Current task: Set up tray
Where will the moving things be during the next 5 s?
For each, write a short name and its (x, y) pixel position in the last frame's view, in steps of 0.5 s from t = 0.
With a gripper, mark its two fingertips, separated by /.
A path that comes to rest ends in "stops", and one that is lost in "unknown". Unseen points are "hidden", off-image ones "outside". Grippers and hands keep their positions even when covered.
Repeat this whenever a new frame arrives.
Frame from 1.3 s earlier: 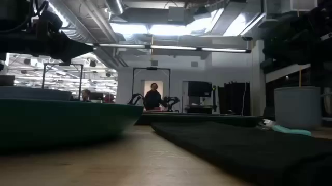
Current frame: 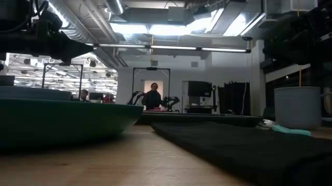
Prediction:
robot's left gripper: (93, 49)/(93, 49) (93, 49)/(93, 49) (93, 49)/(93, 49) (93, 49)/(93, 49) (93, 49)/(93, 49) (93, 49)/(93, 49) (93, 48)/(93, 48) (99, 41)/(99, 41) (111, 37)/(111, 37) (112, 27)/(112, 26) (131, 35)/(131, 35)
robot's right gripper: (266, 50)/(263, 51) (266, 50)/(263, 51) (266, 50)/(263, 51) (266, 50)/(263, 51) (266, 50)/(263, 51) (266, 50)/(263, 51) (257, 54)/(256, 55) (252, 52)/(252, 52) (234, 42)/(233, 42) (223, 46)/(223, 46) (248, 52)/(248, 52)

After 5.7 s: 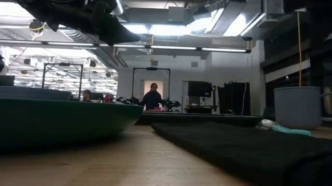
robot's right gripper: (318, 49)/(318, 49) outside outside outside outside outside outside outside outside (330, 105)/outside outside

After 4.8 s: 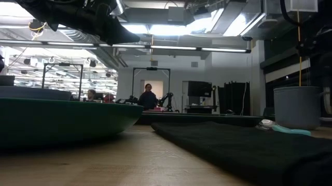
gray mug: (298, 107) (292, 106) (290, 104) (281, 83) (249, 65) (217, 60) (210, 73) (199, 59) (185, 61) (174, 63) (172, 63)
robot's left gripper: (139, 39)/(139, 39) (139, 40)/(139, 40) (139, 40)/(139, 40) (139, 40)/(139, 40) (139, 40)/(139, 39) (149, 38)/(149, 38) (167, 36)/(167, 36) (168, 32)/(168, 33) (168, 35)/(168, 37) (162, 43)/(162, 45) (160, 49)/(158, 51)
robot's right gripper: outside (331, 104)/outside (327, 103)/(329, 102) (316, 79)/(318, 80) (276, 60)/(278, 61) (240, 60)/(241, 61) (234, 72)/(234, 72) (223, 61)/(223, 61) (209, 65)/(209, 65) (197, 60)/(197, 61) (195, 59)/(195, 60)

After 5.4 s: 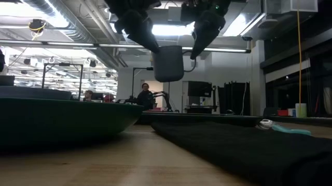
gray mug: (170, 64) (167, 63) (161, 68) (155, 73) (149, 75) (144, 77) (142, 87) (140, 93) (138, 99) (137, 105) (136, 105)
robot's left gripper: (158, 51)/(156, 52) (158, 51)/(156, 52) (157, 51)/(157, 51) (148, 58)/(148, 58) (138, 62)/(138, 62) (138, 64)/(138, 64) (134, 79)/(134, 79) (135, 82)/(135, 82) (132, 87)/(132, 87) (132, 98)/(132, 98) (130, 96)/(130, 96)
robot's right gripper: (192, 58)/(192, 59) (190, 57)/(189, 57) (188, 55)/(187, 56) (188, 55)/(187, 56) (189, 66)/(189, 67) (192, 61)/(192, 62) (193, 67)/(193, 67) (191, 63)/(191, 63) (190, 62)/(190, 62) stops

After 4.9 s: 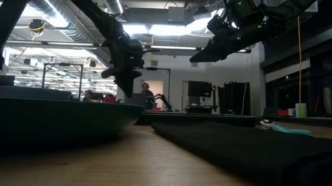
robot's left gripper: (130, 96)/(130, 96) (133, 95)/(133, 95) (136, 95)/(134, 95) (137, 93)/(134, 94) (138, 88)/(135, 88) (145, 78)/(142, 80) (146, 73)/(146, 73) (134, 65)/(134, 65) (130, 55)/(130, 55) (126, 48)/(126, 48) (116, 25)/(116, 25)
robot's right gripper: (190, 60)/(190, 61) (190, 60)/(190, 61) (190, 61)/(190, 61) (190, 61)/(190, 61) (190, 61)/(190, 61) (190, 61)/(190, 61) (191, 63)/(191, 63) (191, 63)/(191, 63) (189, 59)/(189, 59) (188, 55)/(188, 55) (193, 53)/(193, 53)

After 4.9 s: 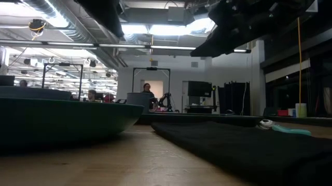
green plate: (54, 123) (54, 123) (54, 123) (54, 123) (54, 123) (54, 123) (55, 122) (57, 119) (58, 117) (68, 80) (77, 36)
robot's left gripper: (120, 33)/(120, 33) outside outside outside outside (5, 40)/outside outside outside outside outside outside
robot's right gripper: (191, 54)/(191, 54) (197, 47)/(197, 47) (199, 50)/(199, 50) (200, 51)/(200, 51) (200, 51)/(200, 51) (200, 51)/(200, 51) (200, 52)/(200, 52) (201, 52)/(200, 52) (201, 52)/(200, 53) (203, 55)/(202, 55) (203, 55)/(202, 56)

